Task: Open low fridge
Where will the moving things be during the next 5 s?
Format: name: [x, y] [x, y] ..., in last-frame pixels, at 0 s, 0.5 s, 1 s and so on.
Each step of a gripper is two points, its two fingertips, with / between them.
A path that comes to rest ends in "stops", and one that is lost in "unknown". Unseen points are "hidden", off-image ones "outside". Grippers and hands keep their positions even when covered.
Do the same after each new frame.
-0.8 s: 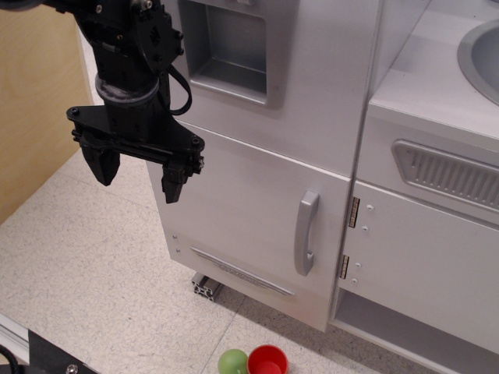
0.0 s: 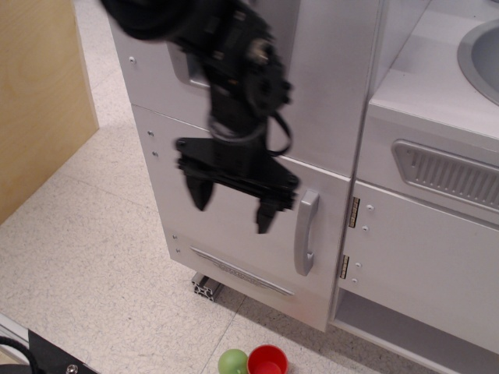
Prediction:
white lower fridge door: [247, 217] [247, 217] [247, 217] [247, 217] [246, 220] [236, 230] [233, 232] [233, 232] [230, 235] [212, 247] [162, 263]
black robot gripper: [201, 210]/[262, 233] [274, 221]/[330, 248] [286, 220]/[339, 246] [287, 224]/[322, 240] [284, 233]/[302, 242] [255, 242]/[276, 252] [224, 191]/[267, 207] [275, 170]/[331, 190] [284, 199]/[340, 224] [245, 237]/[298, 263] [181, 255]/[230, 281]

